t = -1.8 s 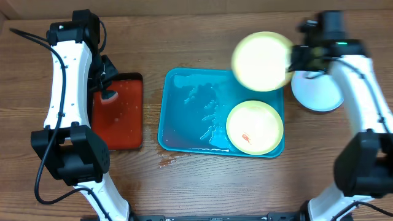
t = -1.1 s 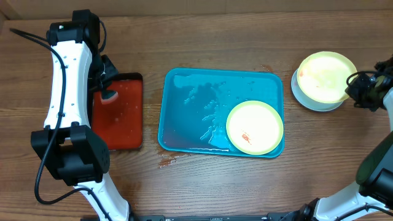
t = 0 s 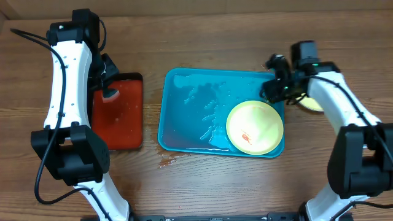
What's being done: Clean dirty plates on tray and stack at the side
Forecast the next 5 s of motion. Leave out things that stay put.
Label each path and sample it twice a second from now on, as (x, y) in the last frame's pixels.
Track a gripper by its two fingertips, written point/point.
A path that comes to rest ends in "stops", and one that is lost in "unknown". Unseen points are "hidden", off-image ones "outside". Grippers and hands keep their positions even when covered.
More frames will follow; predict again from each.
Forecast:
yellow plate: (255, 127) (255, 127) (255, 127) (255, 127) (244, 117) (230, 105) (219, 101) (208, 96) (204, 97) stops
green and pink sponge: (109, 93) (109, 93) (109, 93) (109, 93) (111, 92) (123, 91) (148, 89) (173, 87) (197, 96) (202, 103) (205, 99)
robot's left gripper: (104, 88)/(105, 88) (104, 88)/(105, 88) (104, 88)/(105, 88) (104, 88)/(105, 88) (105, 88)/(105, 88) (124, 84)/(124, 84) (163, 80)/(163, 80) (172, 78)/(172, 78) (201, 89)/(201, 89) (200, 96)/(200, 95) (201, 90)/(201, 90)
robot's right gripper: (262, 96)/(276, 91) (262, 110)/(277, 99) (263, 110)/(273, 102) (263, 110)/(273, 103) (265, 109)/(266, 108) (246, 95)/(246, 95) (231, 99)/(231, 99) (233, 99)/(233, 99) (228, 99)/(228, 99) stops

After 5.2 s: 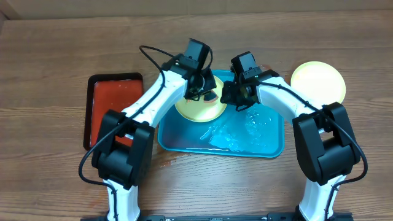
yellow plate: (201, 98) (201, 99) (200, 98) (200, 99) (200, 99) (200, 98) (200, 98) (200, 98) (200, 98) (202, 95) (210, 72)
green and pink sponge: (209, 96) (205, 101) (189, 93) (196, 98) (187, 101) (155, 101) (123, 102) (119, 107) (119, 107) (117, 104) (117, 104)
robot's left gripper: (208, 88)/(208, 88) (199, 98)/(199, 98) (187, 85)/(187, 85) (202, 94)/(202, 94) (183, 98)/(183, 98) (169, 84)/(169, 84) (114, 94)/(114, 94) (114, 102)/(117, 100) (114, 102)/(117, 100) (90, 96)/(114, 80) (89, 95)/(114, 79)
robot's right gripper: (226, 99)/(227, 99) (227, 100)/(227, 100) (227, 100)/(227, 100) (227, 100)/(227, 100) (226, 100)/(226, 100) (227, 100)/(227, 100) (226, 100)/(227, 100) (227, 100)/(227, 100) (227, 100)/(227, 100) (228, 102)/(228, 102) (232, 73)/(232, 73)

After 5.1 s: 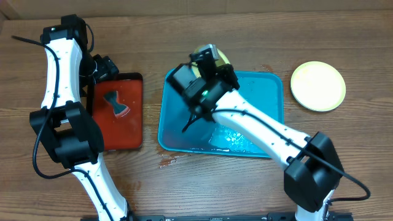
yellow plate: (212, 67) (210, 80) (220, 80) (245, 73) (282, 76) (321, 82) (318, 85) stops
robot's right gripper: (234, 68)/(234, 68) (224, 69)/(224, 69) (227, 73)/(227, 73) (267, 66)/(267, 66) (340, 81)/(340, 81) (348, 94)/(349, 95) (331, 94)/(352, 112) (313, 87)/(342, 100) (273, 113)/(301, 117) (271, 112)/(299, 115) (267, 125)/(295, 120)

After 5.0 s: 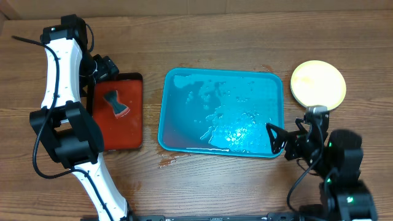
robot's left gripper: (89, 95)/(114, 79) (89, 95)/(114, 79) (89, 95)/(114, 79) (89, 95)/(114, 79) (89, 95)/(114, 79) (89, 95)/(114, 79) (79, 69)/(108, 52) (104, 121)/(138, 116) (106, 131)/(139, 128) stops
robot's right gripper: (267, 125)/(295, 120) (269, 130)/(297, 119) (275, 129)/(305, 120) (277, 128)/(308, 122) stops

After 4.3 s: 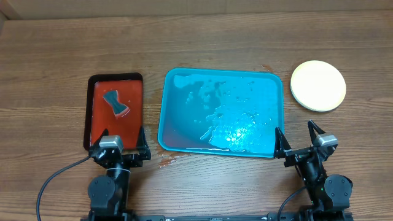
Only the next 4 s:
robot's right gripper: (278, 128)/(308, 122) (278, 128)/(308, 122) (278, 128)/(308, 122) (278, 128)/(308, 122) (278, 128)/(308, 122) (278, 128)/(309, 122) (285, 126)/(319, 122) stops

